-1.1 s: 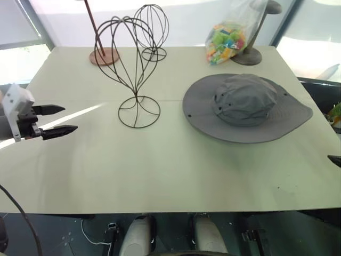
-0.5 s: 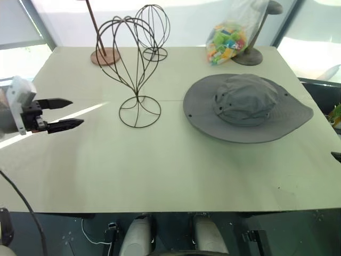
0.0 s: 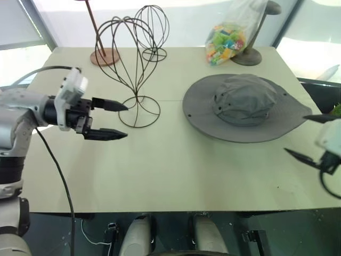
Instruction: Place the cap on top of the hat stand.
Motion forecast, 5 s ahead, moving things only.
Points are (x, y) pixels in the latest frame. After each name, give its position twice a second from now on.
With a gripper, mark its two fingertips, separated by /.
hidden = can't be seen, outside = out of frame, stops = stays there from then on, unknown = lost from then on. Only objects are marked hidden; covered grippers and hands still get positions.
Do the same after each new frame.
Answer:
gray wide-brim hat: (245, 107) (244, 106) (244, 104) (243, 92) (237, 43) (191, 4) (129, 6) (110, 31) (108, 42) (106, 50) (103, 53)
left gripper: (128, 109)/(128, 135) (139, 115)/(137, 142) (149, 117)/(146, 145) (147, 111)/(148, 137) (139, 87)/(151, 110) (74, 97)/(99, 113) (18, 109)/(47, 121) (14, 111)/(44, 125) (17, 108)/(45, 122) (23, 107)/(50, 122) (25, 106)/(51, 120)
right gripper: (303, 117)/(283, 148) (274, 122)/(262, 146) (254, 122)/(246, 137) (251, 116)/(247, 120) (237, 47)/(239, 51) (193, 4)/(194, 6) (144, 12)/(146, 13) (136, 63)/(138, 66) (135, 80)/(137, 82) (135, 94)/(137, 96) (137, 91)/(140, 100)

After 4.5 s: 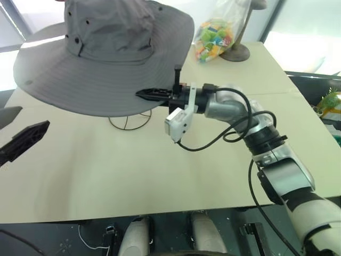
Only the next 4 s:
gray wide-brim hat: (106, 50) (103, 53) (100, 56) (103, 65) (104, 71) (100, 74) (105, 75) (111, 75) (114, 75)
left gripper: (23, 107)/(50, 122) (25, 106)/(51, 120) (27, 105)/(53, 119) (18, 106)/(45, 120) (11, 106)/(40, 119) (12, 103)/(44, 116) (10, 101)/(40, 113) (19, 99)/(45, 113) (8, 99)/(38, 113)
right gripper: (135, 94)/(137, 96) (137, 91)/(140, 100) (139, 89)/(142, 104) (145, 93)/(146, 98) (147, 95)/(148, 97) (145, 96)/(146, 98) (147, 92)/(150, 101) (159, 88)/(167, 106) (199, 77)/(199, 107)

